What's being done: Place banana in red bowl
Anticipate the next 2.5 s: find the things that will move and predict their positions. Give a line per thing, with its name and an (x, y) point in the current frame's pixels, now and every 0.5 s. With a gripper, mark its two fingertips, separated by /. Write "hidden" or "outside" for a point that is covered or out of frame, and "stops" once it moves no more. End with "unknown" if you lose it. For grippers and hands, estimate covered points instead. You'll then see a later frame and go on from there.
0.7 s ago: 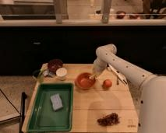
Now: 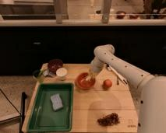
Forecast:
pale yellow banana piece: (89, 78) (86, 79) (85, 80) (85, 81) (85, 82) (85, 83)
robot's right gripper: (92, 78)/(90, 76) (89, 79)/(87, 77) (91, 83)/(83, 76) (93, 85)/(80, 74) stops

